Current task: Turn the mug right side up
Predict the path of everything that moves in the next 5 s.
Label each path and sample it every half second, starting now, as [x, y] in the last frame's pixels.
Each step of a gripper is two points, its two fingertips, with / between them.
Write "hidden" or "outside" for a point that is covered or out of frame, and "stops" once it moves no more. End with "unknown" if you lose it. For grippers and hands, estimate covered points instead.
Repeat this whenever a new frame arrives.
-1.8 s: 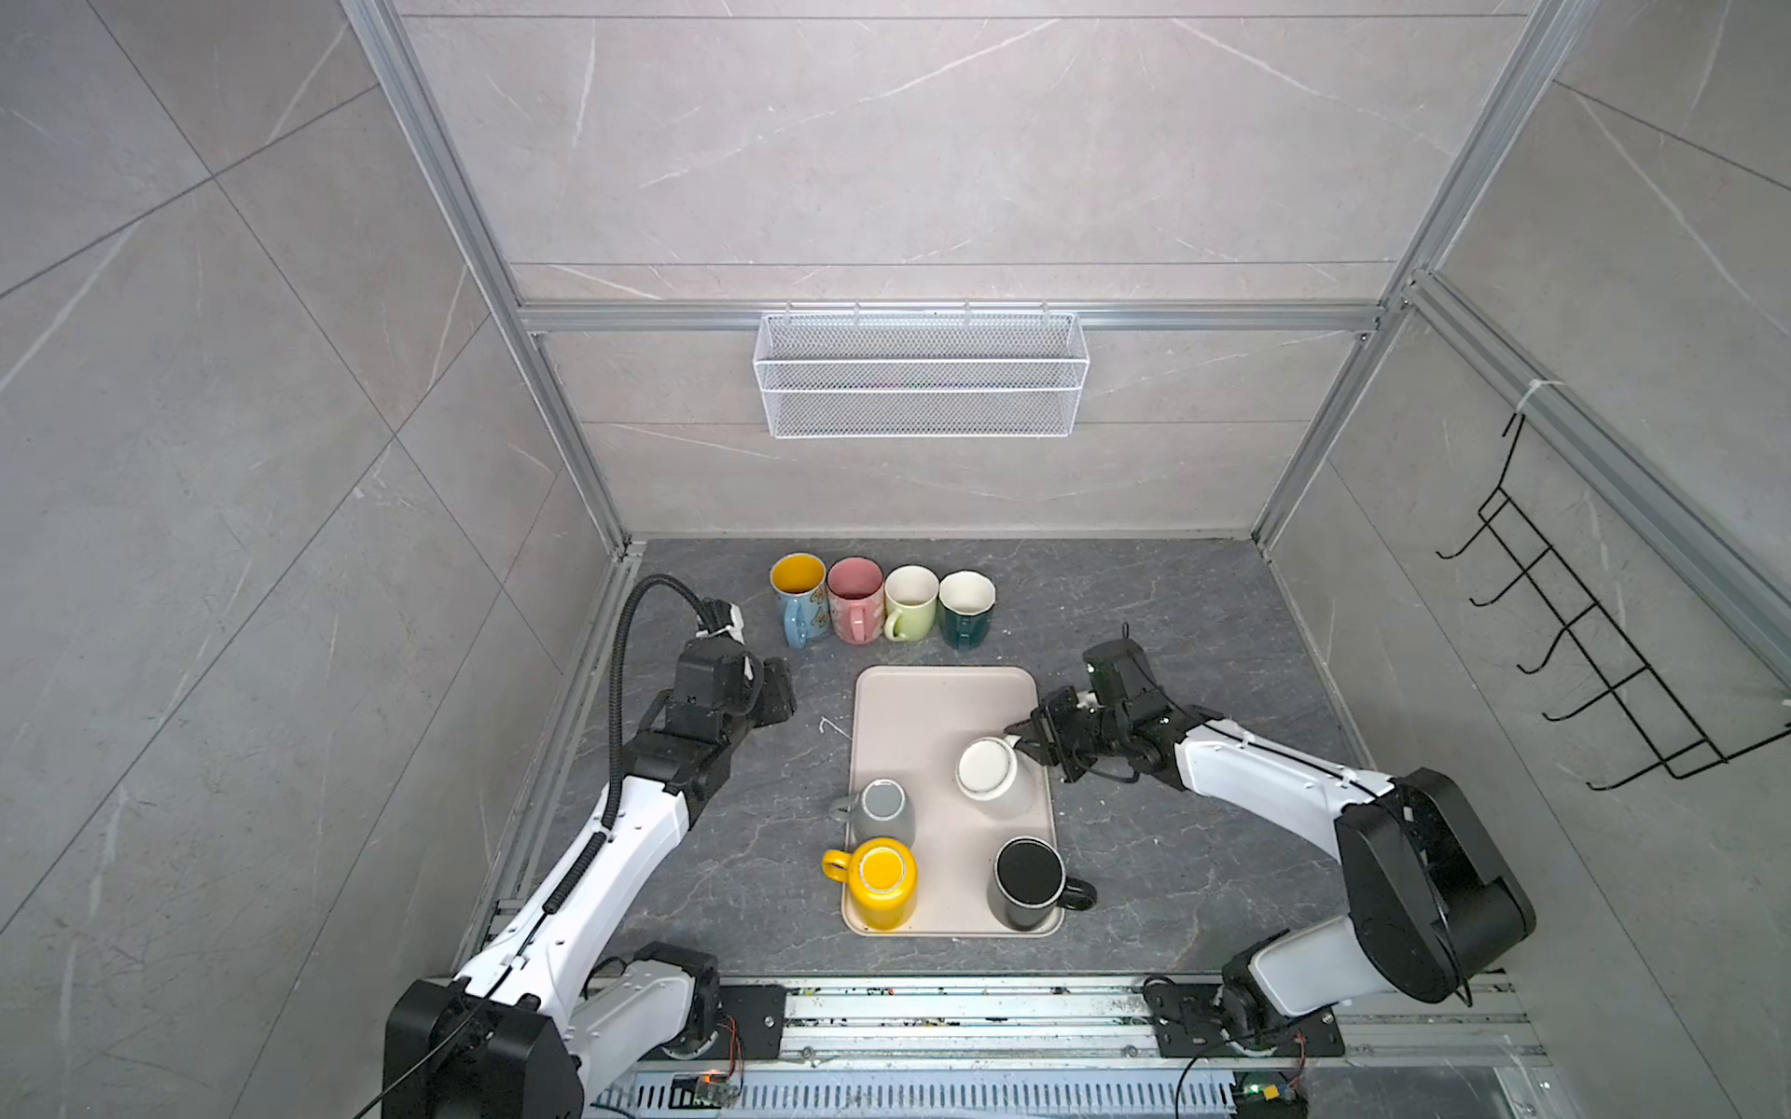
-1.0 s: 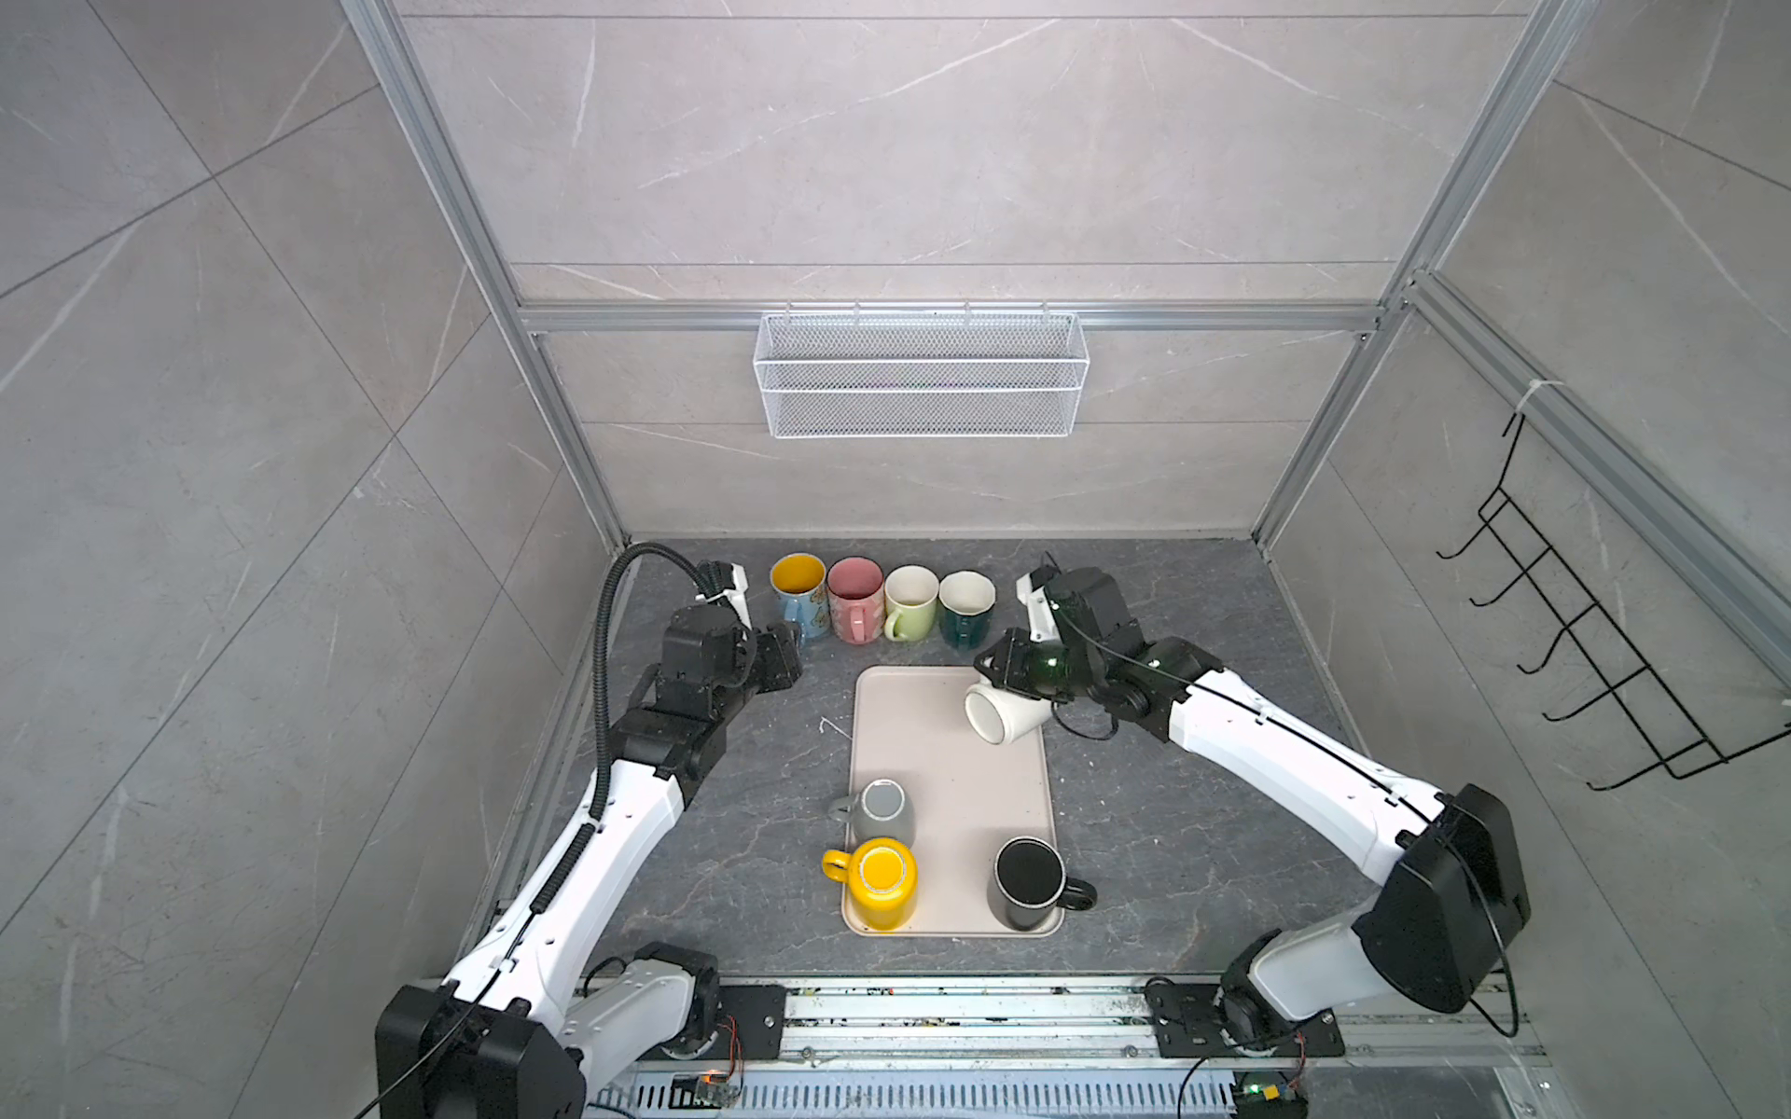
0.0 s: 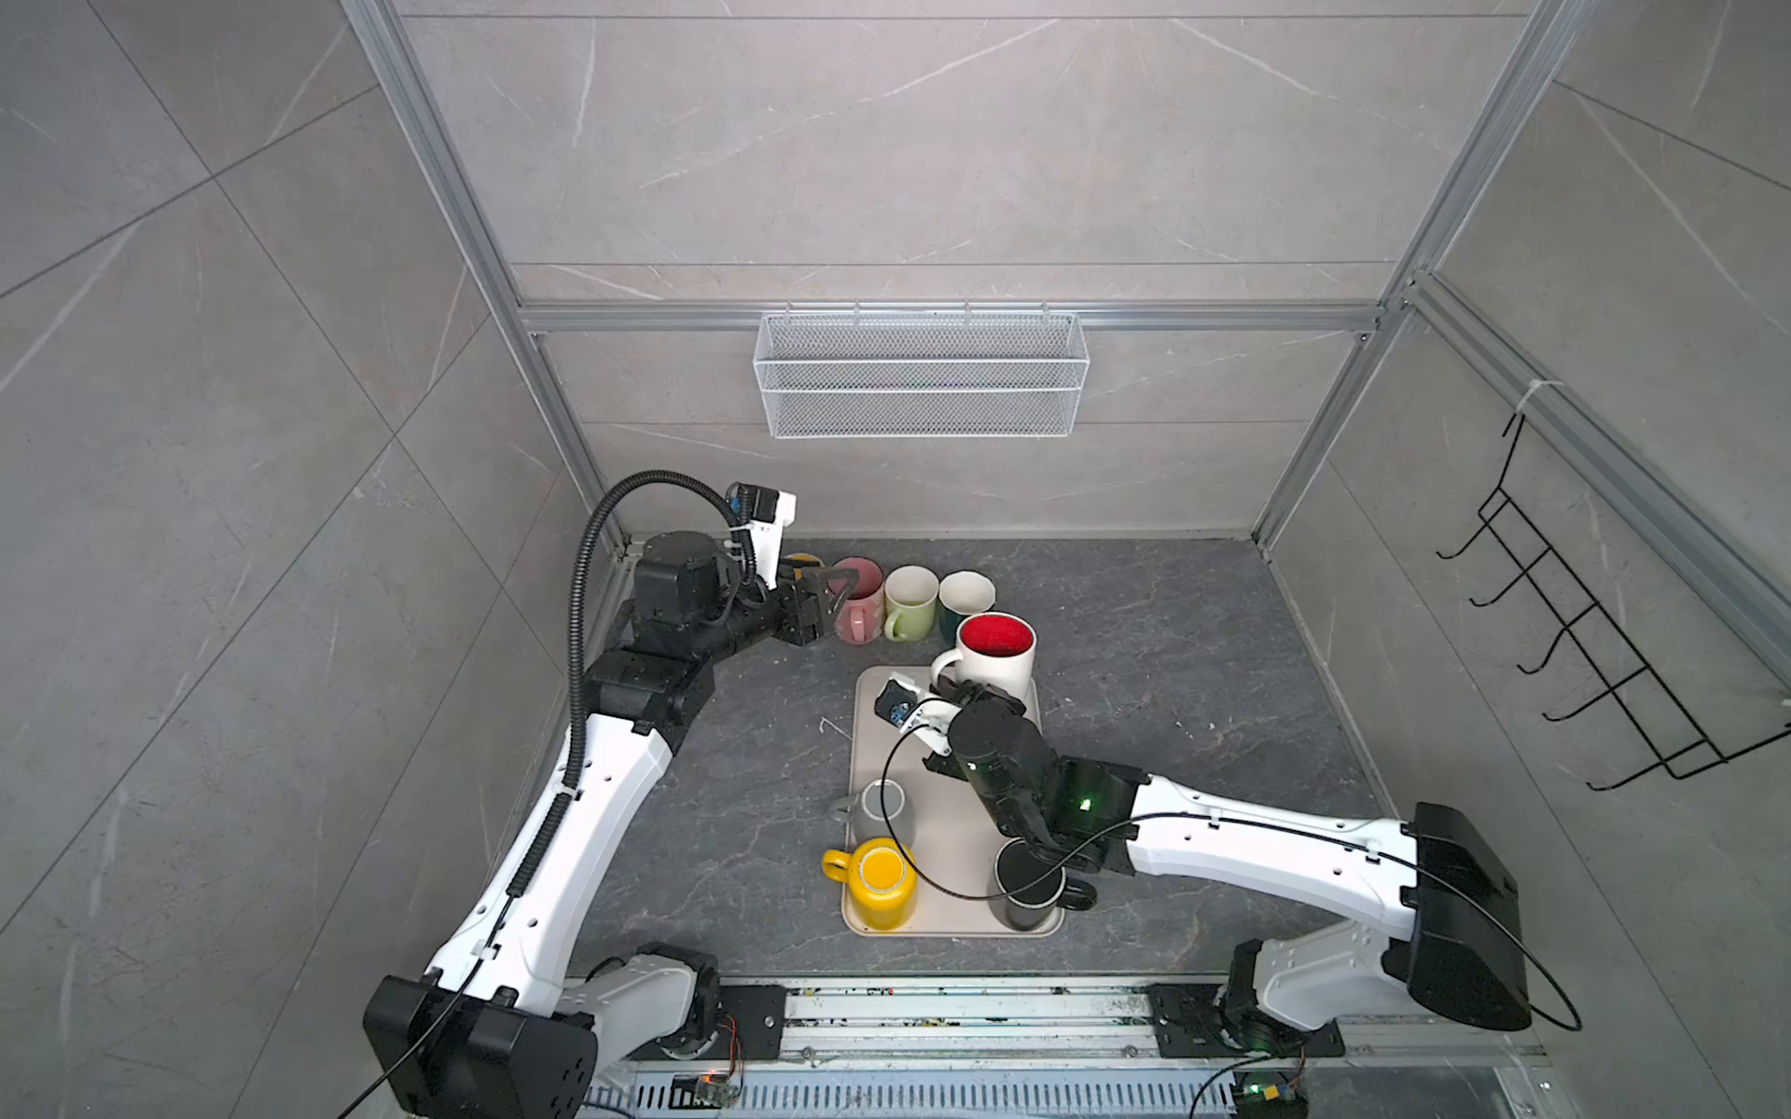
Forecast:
white mug with red interior: [993, 657] [972, 647] [954, 638] [951, 638] [950, 639] [949, 641] [943, 632] [949, 632] [926, 632] [954, 626] [982, 621]
left gripper: [848, 607]/[854, 573] [872, 640]/[879, 612] [895, 669]/[902, 647] [909, 674]/[912, 649] [912, 673]/[914, 653] [915, 671]/[915, 657] [907, 663]/[909, 652] [912, 663]/[915, 652] [893, 660]/[895, 649] [924, 656]/[923, 644] [956, 651]/[951, 640]
right gripper: [943, 671]/[954, 680] [927, 667]/[939, 674] [912, 663]/[926, 669] [912, 666]/[926, 671] [912, 667]/[926, 673] [912, 669]/[926, 674] [907, 666]/[929, 671] [907, 666]/[935, 671] [909, 663]/[935, 646] [967, 669]/[985, 674] [1024, 675]/[1035, 702]

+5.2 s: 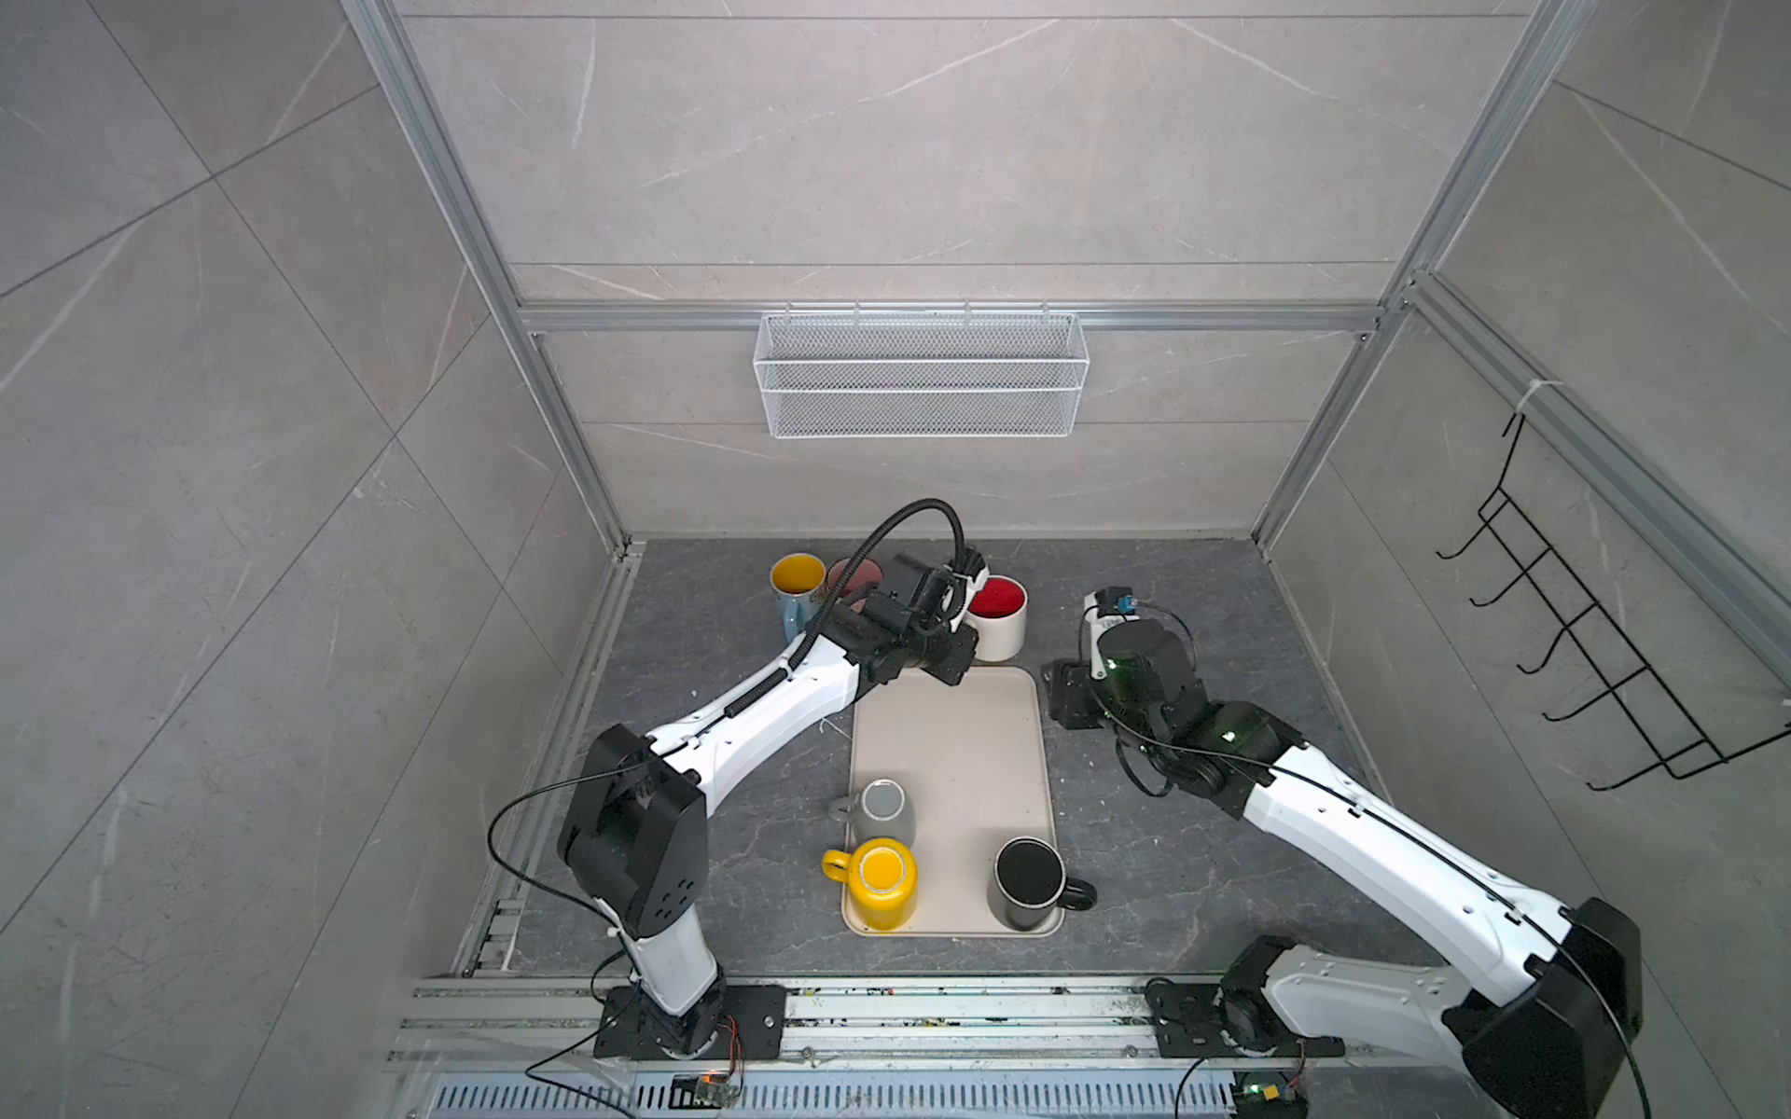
white mug with red interior: [993, 618] [1021, 615] stops
left gripper: [968, 649]/[963, 638] [1002, 643]/[994, 634] [1015, 643]/[1007, 634] [1020, 644]/[1011, 636] [1020, 641]/[1012, 633] [1017, 643]/[1008, 635] [1022, 647]/[1003, 632] [1034, 649]/[1009, 633] [995, 653]/[973, 637] [876, 674]/[865, 650] [833, 728]/[836, 699]
right gripper: [1047, 677]/[1055, 713] [1071, 682]/[1077, 715] [1088, 688]/[1095, 722] [1092, 688]/[1098, 722] [1094, 689]/[1100, 723] [1094, 693]/[1100, 727] [1093, 694]/[1099, 727] [1079, 697]/[1087, 730] [1047, 706]/[1059, 734] [1017, 712]/[1031, 737] [1006, 713]/[1021, 739]

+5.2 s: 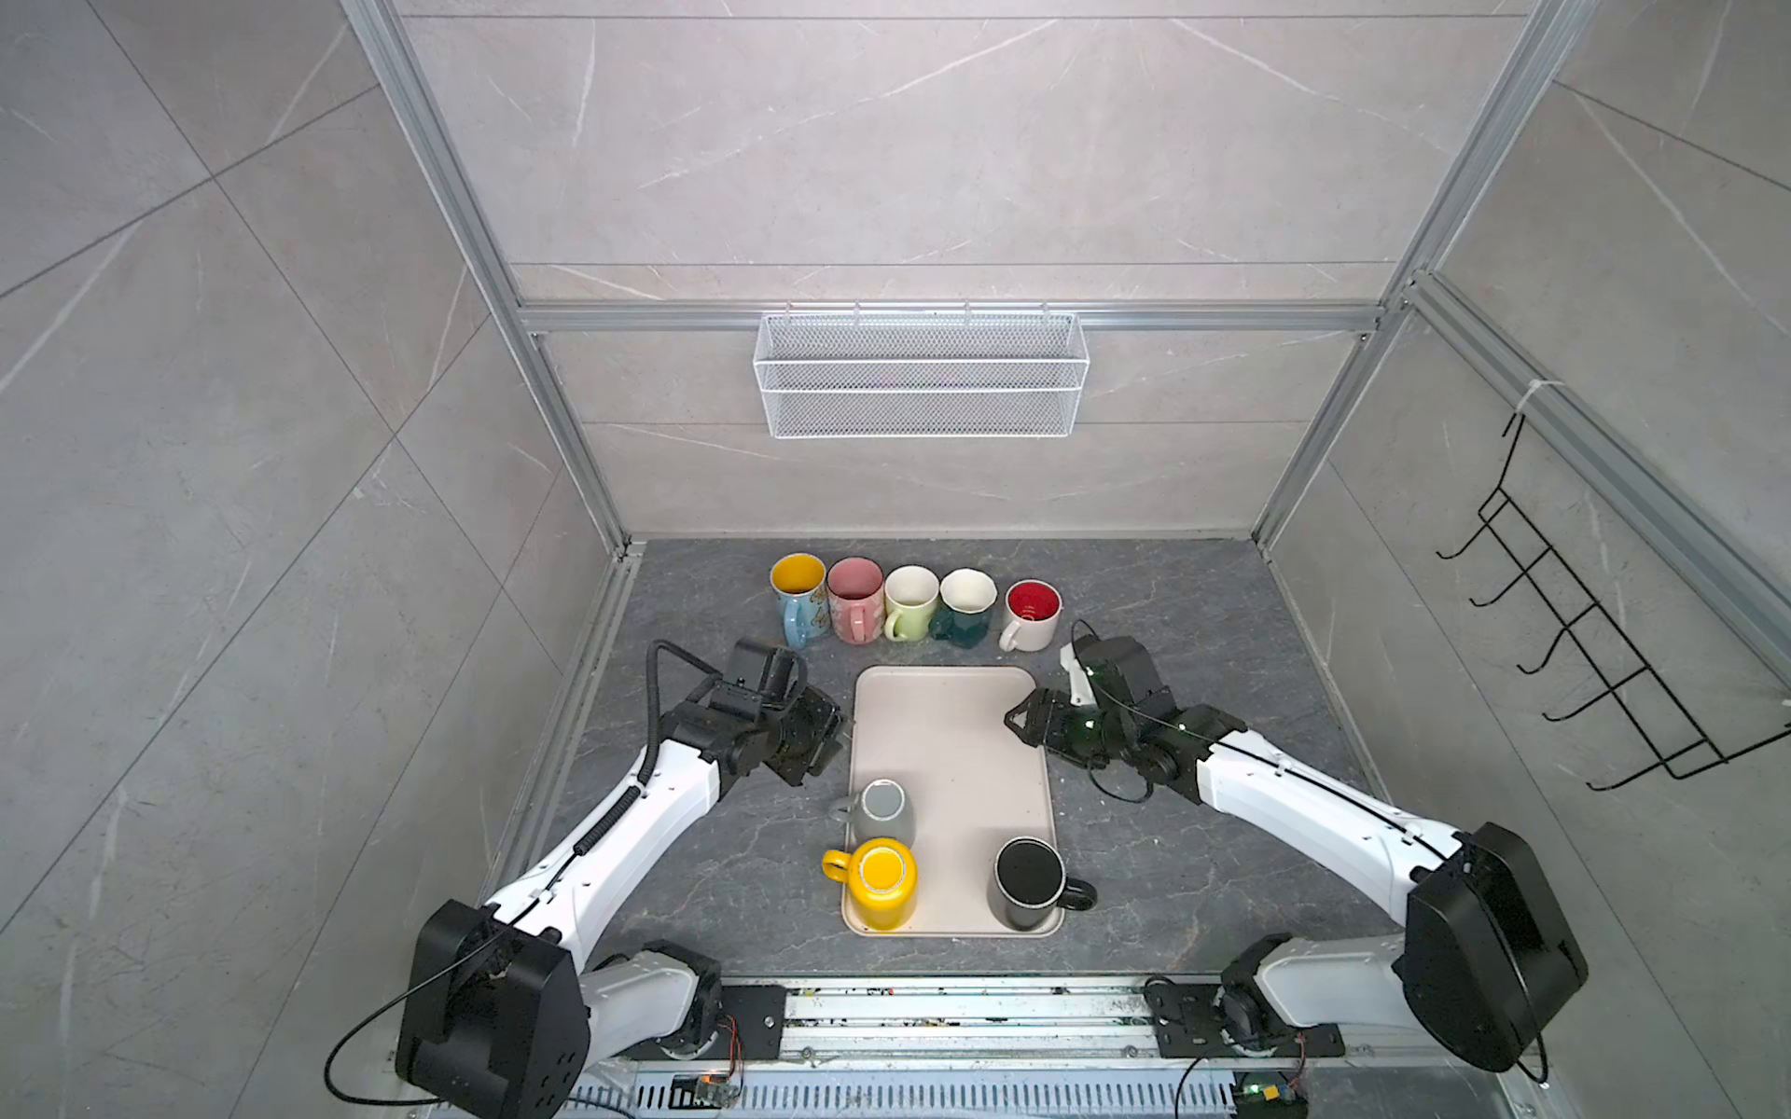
gray mug: [882, 811] [882, 811] [882, 811] [882, 811] [880, 796] [876, 770] [873, 744] [908, 711] [924, 685] [924, 670] [943, 662]
left gripper: [834, 755]/[842, 725] [809, 808]/[817, 769] [837, 822]/[840, 792] [845, 814]/[846, 798] [848, 793]/[849, 781] [848, 763]/[851, 750] [848, 733]/[854, 719] [921, 715]/[920, 701] [959, 706]/[952, 693] stops
right gripper: [1005, 713]/[1021, 739] [1002, 716]/[1019, 741] [1002, 719]/[1019, 744] [1000, 721]/[1019, 746] [1000, 722]/[1019, 748] [1002, 723]/[1020, 749] [1005, 725]/[1021, 750] [1003, 709]/[1020, 734] [1003, 688]/[1020, 715] [1000, 665]/[1017, 694] [986, 659]/[1002, 684]

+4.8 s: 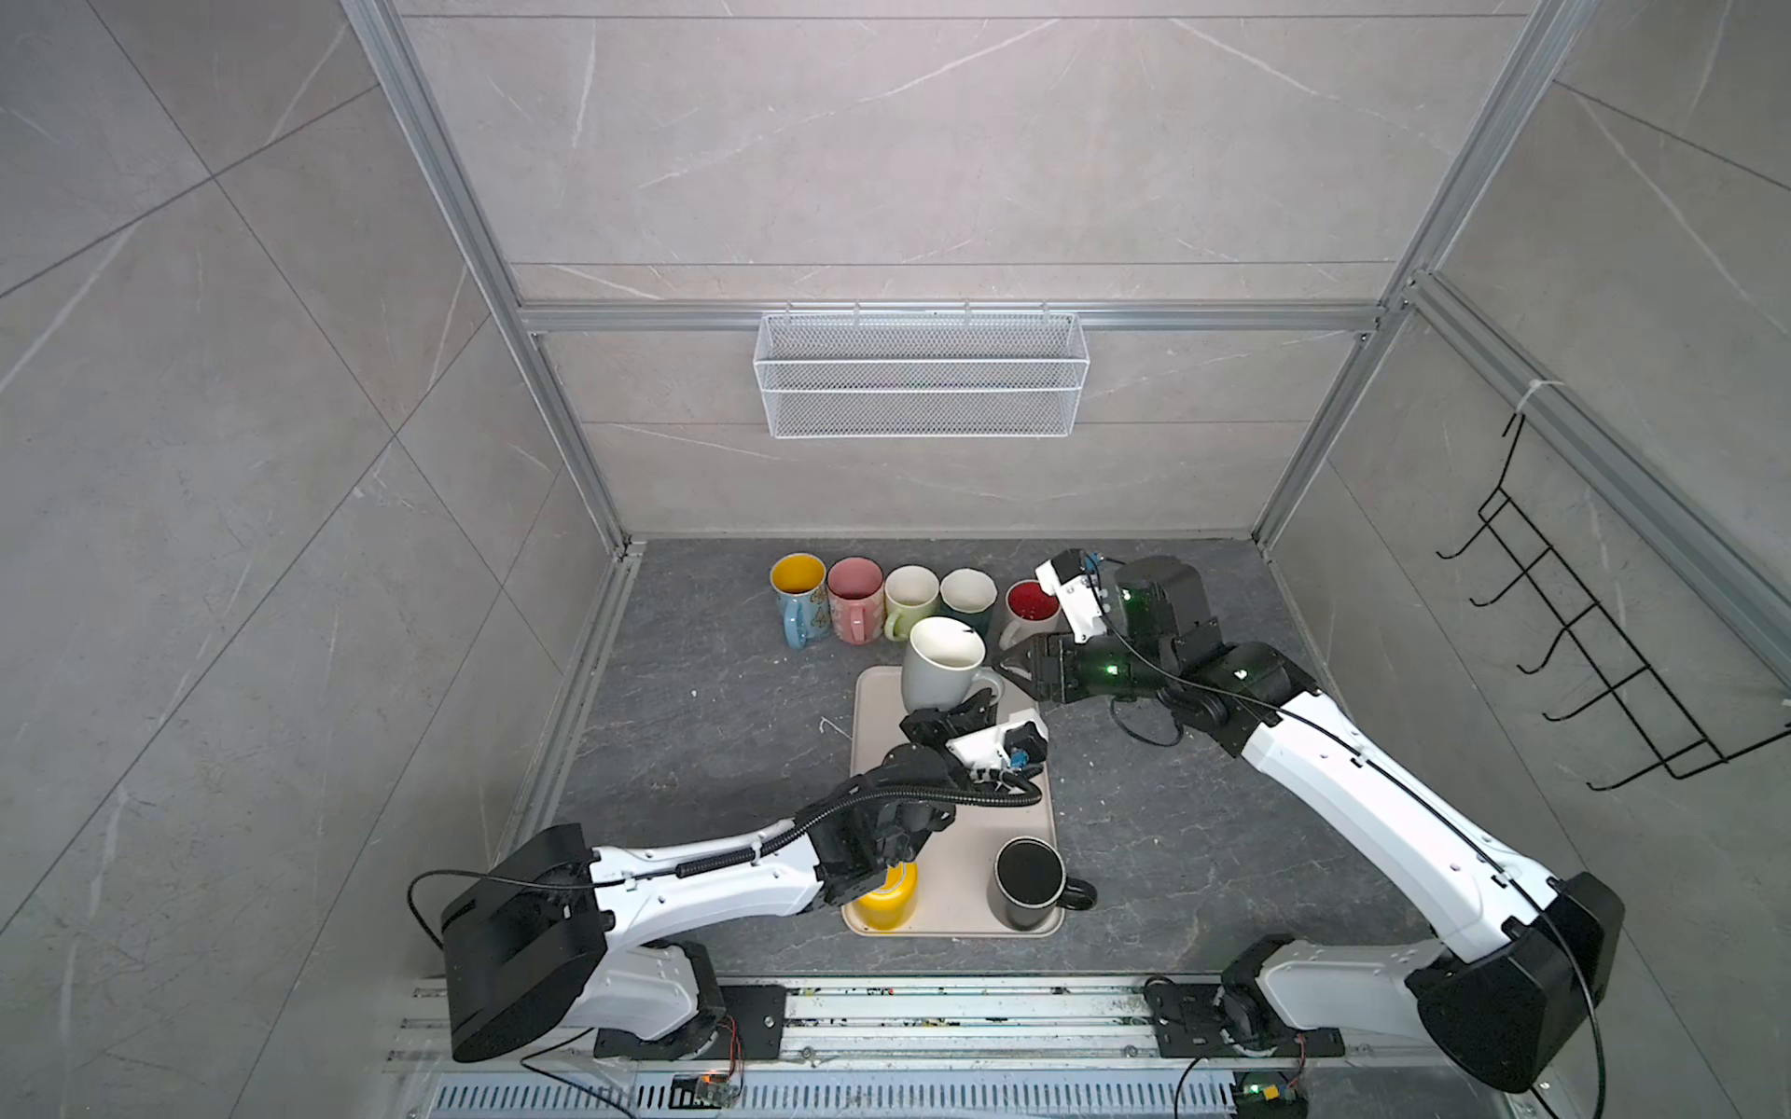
gray mug: [943, 663] [943, 661] [945, 660] [944, 660] [945, 660] [954, 651] [968, 637] [1000, 640] [1041, 651] [1079, 656] [1091, 644]
left gripper: [966, 702]/[951, 697] [968, 700]/[954, 694] [968, 699]/[954, 694] [968, 699]/[954, 694] [970, 699]/[954, 694] [978, 690]/[956, 687] [979, 674]/[952, 676] [972, 666]/[946, 669] [961, 668]/[935, 664] [915, 675]/[895, 656] [878, 680]/[870, 649]
right gripper: [991, 657]/[1007, 683] [981, 665]/[995, 690] [975, 670]/[987, 695] [970, 677]/[981, 697] [970, 682]/[979, 695] [980, 673]/[989, 684] [994, 659]/[1003, 672] [1026, 663]/[1033, 677] [1063, 674]/[1070, 687] [1089, 681]/[1101, 689] [1094, 666]/[1108, 672]

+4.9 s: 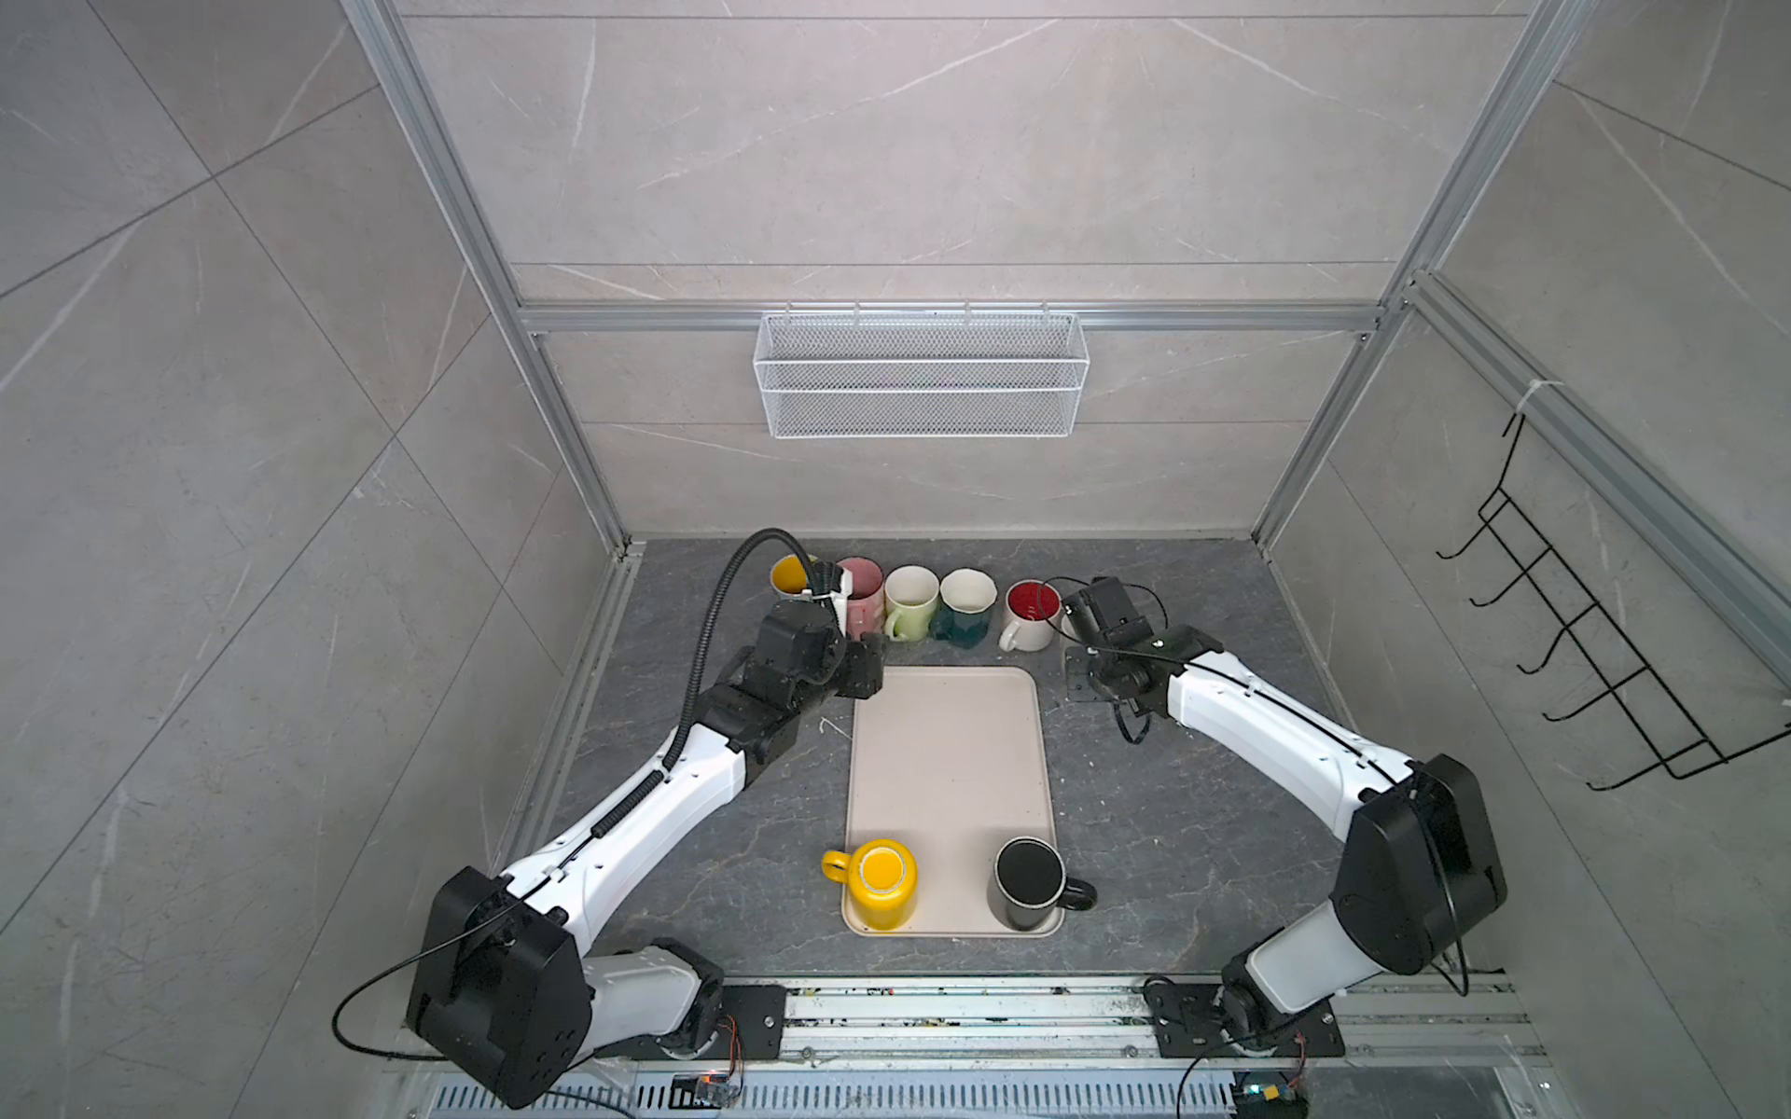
left gripper: [879, 680]/[870, 649] [871, 682]/[865, 649] [868, 683]/[862, 649] [868, 683]/[862, 649] [868, 683]/[862, 649] [867, 684]/[861, 650] [863, 686]/[857, 653] [852, 689]/[846, 656] [826, 711]/[828, 679] [794, 786]/[815, 746] [783, 859]/[808, 800]
right gripper: [1094, 669]/[1108, 674] [1092, 653]/[1106, 656] [1088, 645]/[1102, 648] [1084, 642]/[1098, 645] [1078, 641]/[1094, 643] [1071, 641]/[1094, 643] [1061, 642]/[1092, 644] [1051, 645]/[1085, 649] [1030, 661]/[1062, 669] [999, 691]/[1027, 705] [993, 704]/[1020, 718]

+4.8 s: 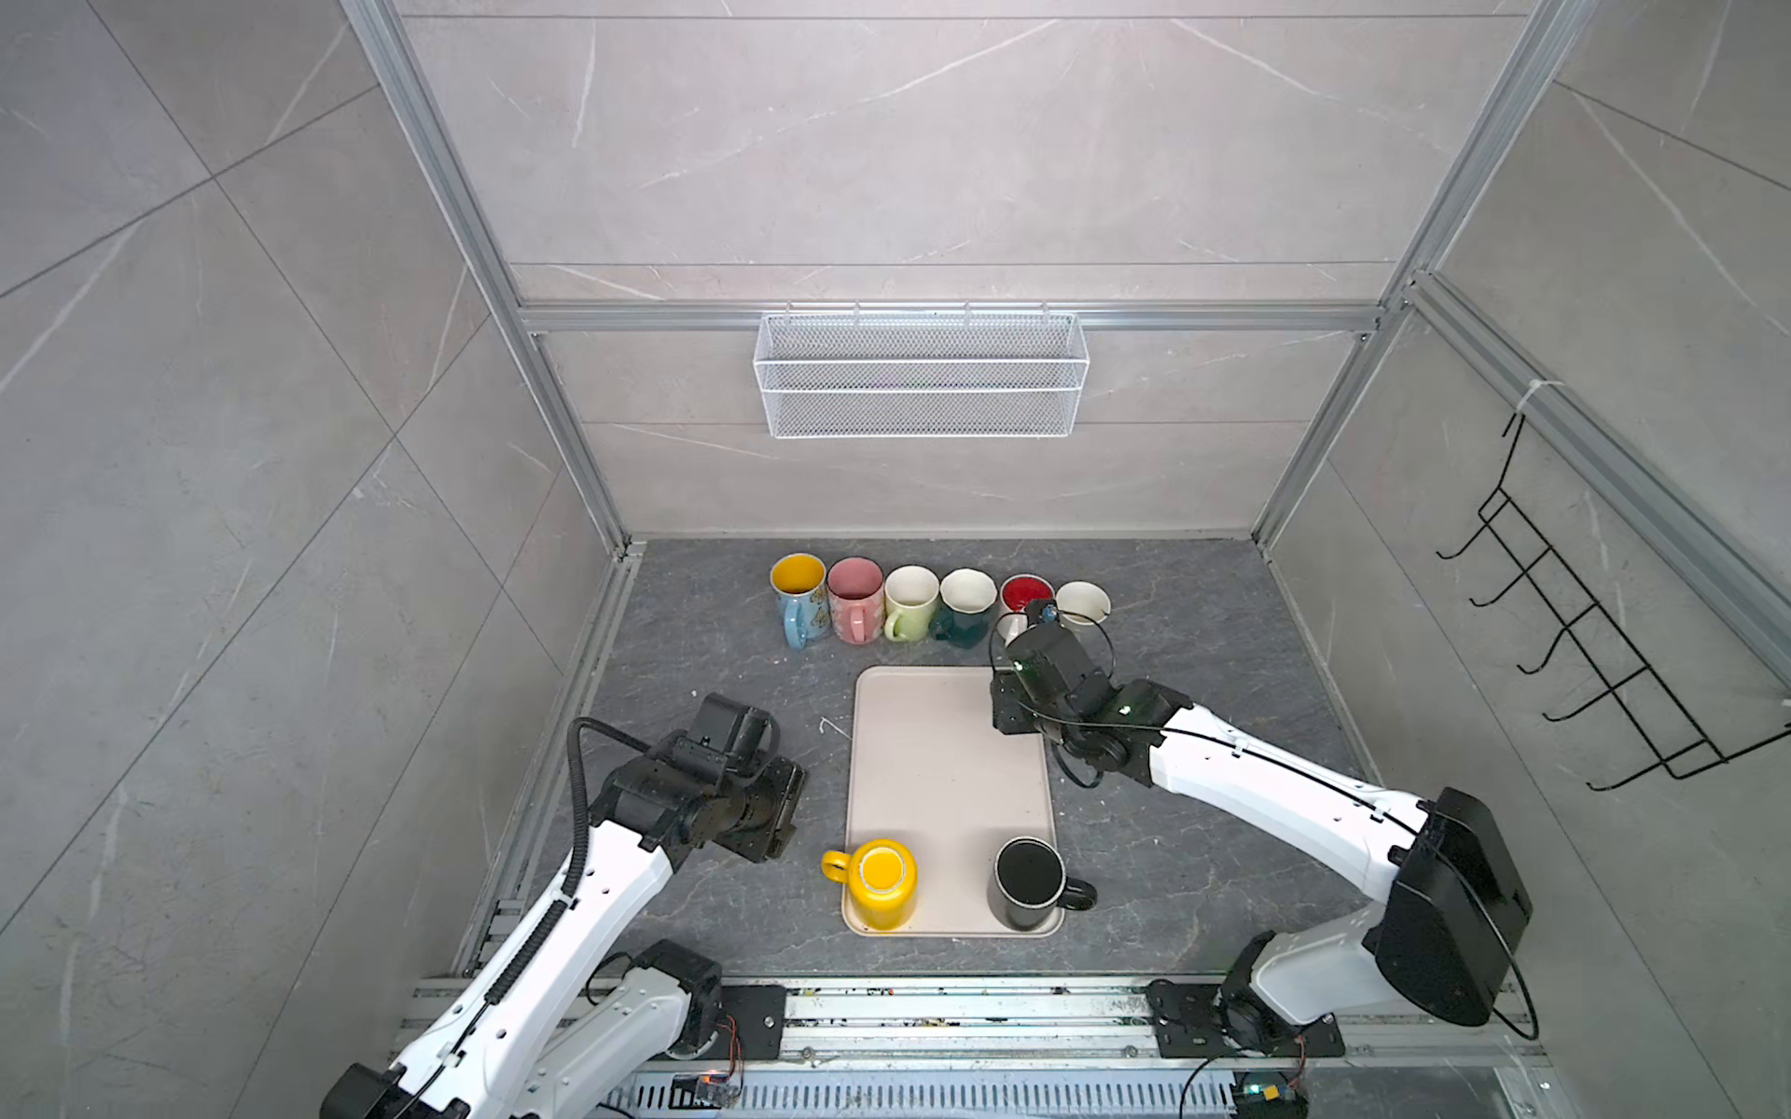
yellow mug: [879, 881] [879, 881] [882, 881] [884, 879] [895, 862] [904, 833] [888, 771] [880, 717] [895, 692] [894, 655] [890, 638]
left gripper: [775, 853]/[800, 794] [798, 870]/[823, 811] [823, 867]/[848, 820] [834, 863]/[857, 822] [849, 846]/[865, 818] [861, 819]/[869, 803] [855, 762]/[862, 745] [858, 716]/[864, 698] [893, 705]/[895, 687] [915, 668]/[903, 657] [915, 657]/[901, 649]
right gripper: [993, 702]/[1021, 716] [991, 708]/[1019, 722] [988, 711]/[1016, 725] [986, 711]/[1013, 725] [986, 712]/[1014, 726] [988, 712]/[1016, 726] [991, 707]/[1019, 721] [993, 699]/[1020, 713] [990, 675]/[1011, 694] [972, 625]/[988, 654] [957, 601]/[971, 627]

